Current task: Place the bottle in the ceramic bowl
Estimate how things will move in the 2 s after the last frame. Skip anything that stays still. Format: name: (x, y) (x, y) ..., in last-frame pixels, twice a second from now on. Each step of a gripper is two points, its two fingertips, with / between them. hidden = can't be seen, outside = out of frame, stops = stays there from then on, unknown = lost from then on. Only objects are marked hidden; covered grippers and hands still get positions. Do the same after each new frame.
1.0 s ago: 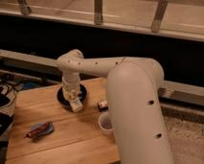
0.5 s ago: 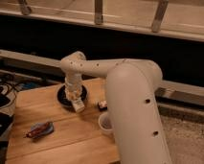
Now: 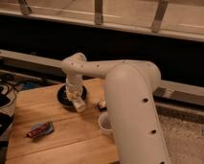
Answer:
robot's right gripper: (73, 100)/(75, 98) (70, 102)/(78, 98) (67, 104)/(80, 97) (66, 105)/(82, 97) (65, 106)/(83, 96)

